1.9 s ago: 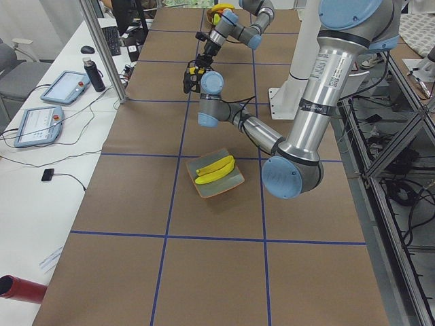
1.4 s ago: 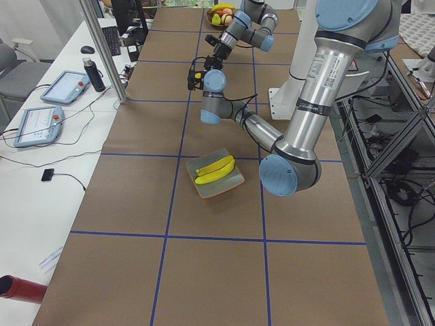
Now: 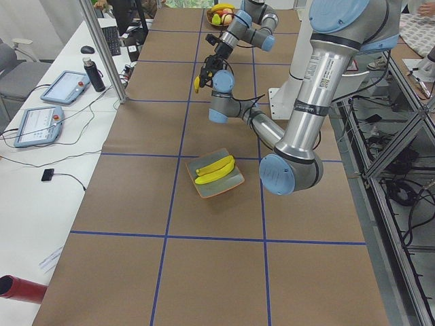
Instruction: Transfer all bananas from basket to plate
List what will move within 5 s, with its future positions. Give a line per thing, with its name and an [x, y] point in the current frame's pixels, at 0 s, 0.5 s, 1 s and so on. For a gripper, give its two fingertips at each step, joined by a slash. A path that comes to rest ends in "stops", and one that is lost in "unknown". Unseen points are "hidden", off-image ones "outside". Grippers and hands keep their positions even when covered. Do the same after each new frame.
yellow banana: [205, 79] [208, 83] [208, 93] [207, 107] [207, 129] [208, 147] [208, 156] [210, 161] stops
robot's left gripper: [221, 84]/[222, 77] [221, 86]/[222, 78] [221, 90]/[222, 82] [221, 103]/[222, 95] [220, 134]/[222, 126] [223, 152]/[225, 144] [222, 159]/[224, 152] [222, 161]/[225, 152] [221, 166]/[226, 149] [217, 159]/[224, 141] [214, 156]/[222, 138]
robot's right gripper: [204, 78]/[207, 79] [205, 71]/[211, 74] [204, 54]/[209, 59] [192, 45]/[198, 46] [190, 35]/[195, 31] [194, 24]/[196, 18] [197, 16]/[197, 9] [197, 14]/[198, 8] [197, 14]/[198, 7] [202, 6]/outside outside

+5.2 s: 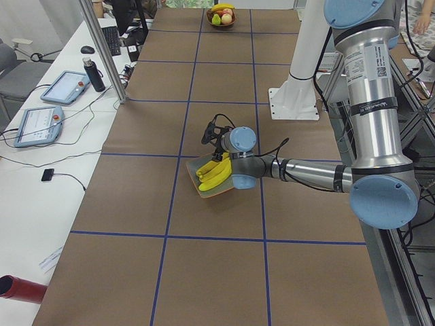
yellow banana: [222, 7] [222, 7] [222, 7] [222, 7] [226, 6] [223, 5] [218, 4] [212, 7] [203, 18] [200, 38] [202, 55]
robot's left gripper: [214, 155]/[221, 137] [212, 153]/[220, 135] [212, 152]/[220, 134] [212, 152]/[220, 134] [212, 152]/[219, 134] [212, 152]/[219, 134] [211, 151]/[219, 133] [208, 144]/[215, 127] [203, 127]/[210, 109] [205, 89]/[212, 72] [212, 80]/[218, 62]
robot's right gripper: [219, 0]/outside [222, 5]/outside [223, 8]/[222, 1] [224, 10]/[224, 2] [224, 12]/[223, 5] [221, 10]/[220, 6] [216, 6]/[215, 2] [207, 6]/[207, 4] [197, 15]/[199, 14] [187, 39]/[189, 39] [196, 54]/[199, 55]

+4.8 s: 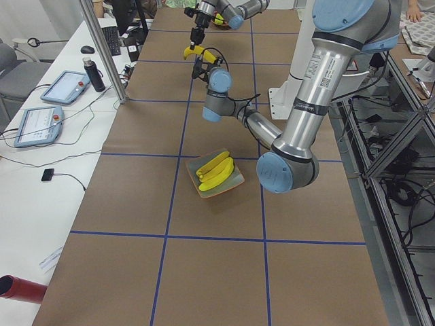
yellow banana: [200, 53] [204, 58] [209, 63] [210, 67] [206, 81] [201, 99] [202, 118] [204, 137] [205, 153] [207, 159] [207, 159]
robot's left gripper: [209, 82]/[215, 64] [215, 78]/[222, 61] [220, 78]/[226, 61] [224, 75]/[229, 64] [225, 77]/[227, 71] [216, 104]/[218, 97] [209, 133]/[211, 126] [210, 144]/[211, 137] [219, 157]/[219, 150] [220, 163]/[221, 153] [216, 164]/[219, 147]
robot's right gripper: [191, 50]/[193, 51] [204, 59]/[206, 61] [208, 61]/[210, 64] [208, 61]/[210, 64] [201, 54]/[205, 61] [190, 50]/[195, 51] [192, 44]/[195, 40] [199, 27]/[200, 22] [202, 19]/[203, 13] stops

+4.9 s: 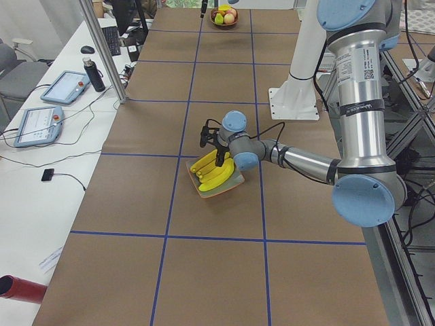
robot's left gripper: [217, 164]/[219, 147] [205, 170]/[212, 153] [190, 196]/[201, 178] [197, 222]/[207, 201] [202, 232]/[210, 209] [209, 236]/[215, 212] [214, 240]/[220, 215] [215, 241]/[220, 216] stops
robot's right gripper: [203, 18]/[203, 12] [204, 15]/[205, 9] [212, 6]/outside [221, 0]/outside stops

